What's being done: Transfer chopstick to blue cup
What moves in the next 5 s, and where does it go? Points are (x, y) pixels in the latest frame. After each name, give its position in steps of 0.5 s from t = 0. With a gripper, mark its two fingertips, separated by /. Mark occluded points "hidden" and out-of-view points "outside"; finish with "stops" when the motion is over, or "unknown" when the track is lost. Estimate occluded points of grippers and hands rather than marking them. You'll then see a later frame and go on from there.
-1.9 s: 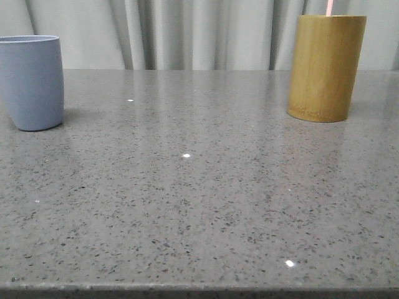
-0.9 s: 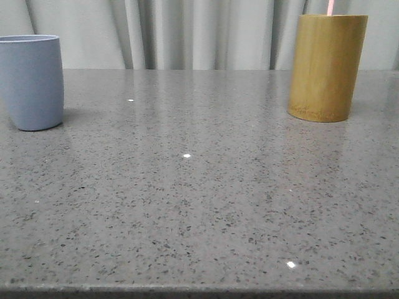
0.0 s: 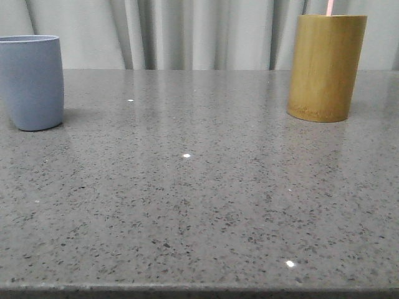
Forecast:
blue cup: (31, 83) (31, 83) (31, 83) (31, 83) (31, 83) (43, 72) (73, 46) (151, 55) (181, 70) (182, 78) (183, 79)
black gripper: outside outside outside outside outside (11, 52)/(38, 43) (39, 34)/(45, 29) (120, 38)/(127, 33) (152, 52)/(161, 47) (154, 62)/(164, 56) (149, 60)/(174, 55)

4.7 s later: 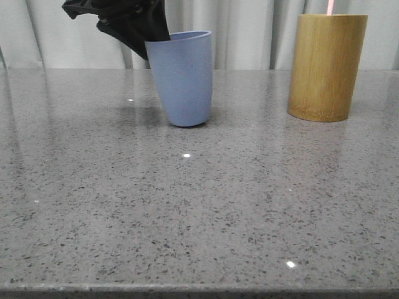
pink chopstick: (325, 41) (325, 41) (325, 41) (325, 41) (325, 41) (325, 41) (325, 41) (325, 41) (325, 41) (328, 37) (336, 20)
black gripper: (155, 63)/(165, 57) (144, 58)/(180, 53) outside outside outside outside outside outside outside outside outside

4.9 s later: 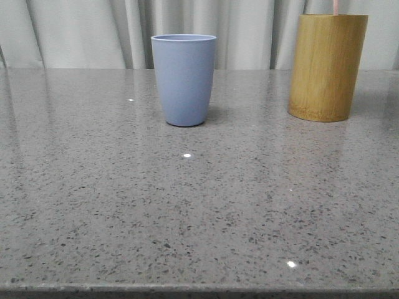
pink chopstick: (336, 20) hidden hidden hidden (185, 36) (181, 38) (176, 40) stops

